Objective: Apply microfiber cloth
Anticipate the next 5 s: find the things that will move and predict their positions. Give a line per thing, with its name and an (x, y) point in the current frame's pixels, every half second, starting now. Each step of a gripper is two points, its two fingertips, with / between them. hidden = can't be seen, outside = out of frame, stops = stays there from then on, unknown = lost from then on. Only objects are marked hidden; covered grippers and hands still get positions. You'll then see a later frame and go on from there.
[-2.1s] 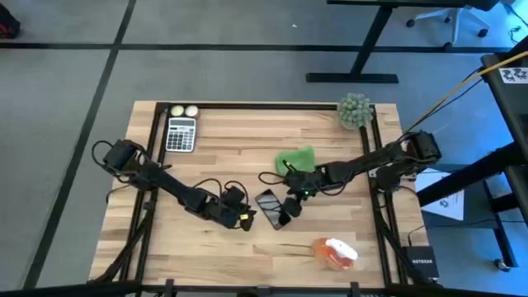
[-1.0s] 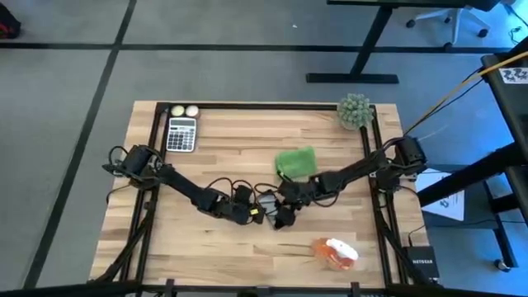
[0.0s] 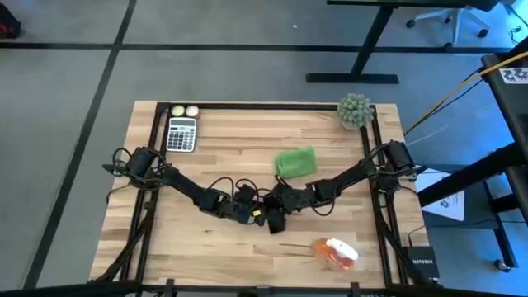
black smartphone: (274, 214) (278, 214) (274, 206) (273, 199) (280, 197) (282, 203) (282, 198) (281, 196) (282, 196) (283, 193) (276, 183)
left gripper: (269, 214)/(268, 209) (270, 215)/(268, 208) (255, 210)/(252, 203) (246, 204)/(242, 198) (261, 197)/(259, 193) (273, 203)/(271, 199) (274, 208)/(272, 203) (274, 207)/(271, 203) (276, 203)/(274, 201) (276, 201)/(275, 198) (269, 192)/(268, 189)
right gripper: (269, 214)/(271, 207) (269, 210)/(271, 205) (262, 205)/(268, 201) (259, 201)/(267, 197) (270, 200)/(272, 196) (272, 205)/(274, 202) (270, 201)/(273, 198) (269, 198)/(271, 195) (271, 197)/(273, 194) (275, 192)/(280, 184) (293, 181)/(302, 166)

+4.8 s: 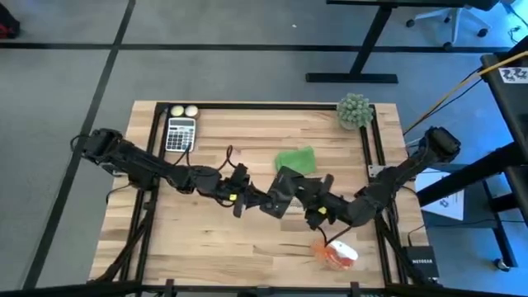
black smartphone: (281, 192) (267, 169) (268, 181) (280, 220) (286, 228) (288, 227) (287, 228) (287, 228) (276, 215) (267, 208) (266, 203)
orange spray bottle: (334, 253) (334, 253) (334, 253) (331, 257) (330, 262) (333, 263) (327, 260) (314, 252) (298, 245) stops
left gripper: (274, 200)/(272, 198) (262, 180)/(261, 177) (262, 191)/(261, 188) (273, 229)/(272, 225) (279, 237)/(279, 234) (281, 237)/(280, 233) (281, 237)/(280, 233) (281, 237)/(280, 233) (271, 224)/(269, 221) (261, 217)/(260, 214) (261, 212)/(259, 209)
right gripper: (279, 189)/(286, 174) (314, 170)/(325, 154) (331, 210)/(330, 196) (351, 229)/(345, 214) (351, 256)/(346, 235) (345, 264)/(342, 242) (332, 269)/(331, 245) (313, 265)/(314, 240) (303, 256)/(304, 230) (308, 239)/(307, 223) (306, 237)/(304, 217)

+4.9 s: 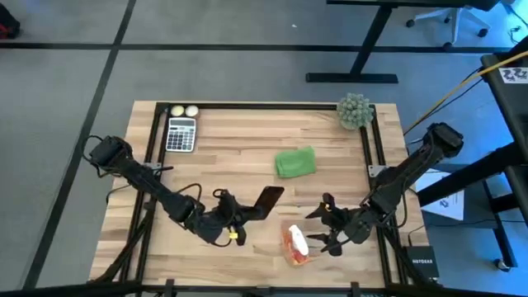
black smartphone: (266, 203) (266, 202) (266, 204) (266, 202) (266, 202) (267, 202) (268, 202) (273, 201) (280, 200) stops
left gripper: (261, 212)/(259, 210) (261, 211)/(259, 209) (261, 213)/(259, 210) (261, 211)/(259, 209) (261, 211)/(259, 209) (262, 211)/(260, 209) (263, 211)/(261, 209) (268, 210)/(267, 207) (275, 208)/(273, 205) stops
right gripper: (306, 236)/(304, 218) (305, 239)/(304, 212) (309, 247)/(305, 220) (326, 235)/(320, 209) (321, 234)/(315, 208) (312, 240)/(305, 213) (304, 246)/(296, 218) (299, 247)/(290, 220) (296, 247)/(286, 222) stops

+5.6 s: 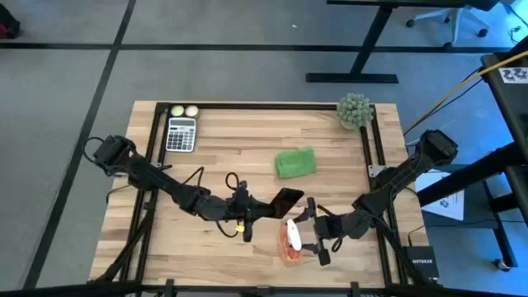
black smartphone: (283, 203) (280, 204) (270, 202) (256, 200) (255, 200) (254, 200) (251, 198) (242, 197) (233, 206) (226, 217) (225, 219)
green microfiber cloth: (295, 163) (295, 163) (295, 163) (295, 162) (295, 162) (294, 161) (297, 155) (303, 139) (274, 159) (249, 186) (249, 198)
orange spray bottle: (290, 242) (294, 239) (297, 232) (296, 229) (294, 221) (291, 212) (290, 209) (290, 209) (289, 211) (278, 221) (272, 222)
left gripper: (277, 211)/(276, 208) (274, 212)/(272, 209) (264, 211)/(262, 208) (251, 209)/(249, 206) (249, 209)/(248, 207) (248, 209)/(246, 207) (245, 208)/(244, 205) (238, 209)/(236, 206) (230, 219)/(229, 215) (224, 229)/(223, 226) (223, 231)/(223, 228)
right gripper: (295, 246)/(288, 224) (301, 243)/(291, 217) (314, 226)/(309, 200) (323, 196)/(322, 177) (312, 182)/(312, 169) (302, 169)/(302, 161) (303, 157)/(303, 153) (311, 141)/(311, 137) (283, 156)/(285, 152) (258, 180)/(259, 175) (259, 190)/(260, 185)

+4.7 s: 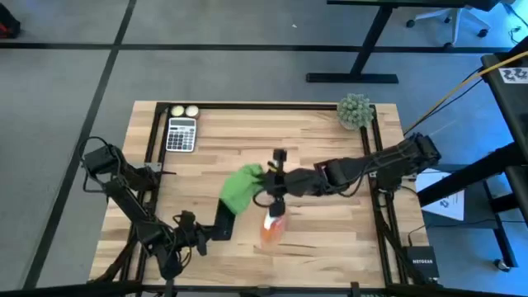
black smartphone: (224, 219) (226, 218) (226, 218) (226, 218) (229, 218) (232, 218) (235, 221) stops
green microfiber cloth: (242, 188) (254, 205) (251, 220) (242, 224) (238, 230) (234, 234) (233, 234) (234, 222) (238, 191) stops
orange spray bottle: (273, 226) (271, 220) (270, 210) (266, 199) (273, 184) (278, 172) stops
left gripper: (223, 232)/(222, 229) (224, 231)/(223, 227) (224, 230)/(224, 227) (224, 230)/(224, 227) (227, 230)/(226, 227) (230, 231)/(229, 227) (232, 232)/(231, 229) stops
right gripper: (252, 181)/(252, 177) (263, 195)/(264, 190) (260, 211)/(260, 206) (251, 220)/(252, 216) (246, 225)/(247, 220) (242, 229)/(243, 224) (240, 229)/(241, 224) (241, 216)/(242, 212) (247, 186)/(248, 182) (247, 184)/(249, 180) (247, 181)/(249, 177)

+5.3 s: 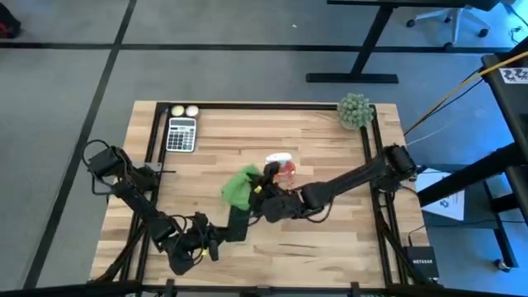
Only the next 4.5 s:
black smartphone: (238, 223) (238, 224) (238, 225) (237, 227) (234, 232) (238, 232) (238, 232) (238, 232) (246, 232) (278, 229)
green microfiber cloth: (241, 187) (252, 204) (263, 220) (276, 232) (300, 225) (304, 227) (306, 227) stops
right gripper: (247, 180)/(249, 176) (257, 193)/(259, 189) (268, 206)/(270, 202) (280, 217)/(282, 213) (301, 219)/(302, 214) (299, 224)/(298, 209) (278, 228)/(278, 217) (257, 231)/(257, 225) (252, 233)/(252, 229) (278, 229)/(278, 226)

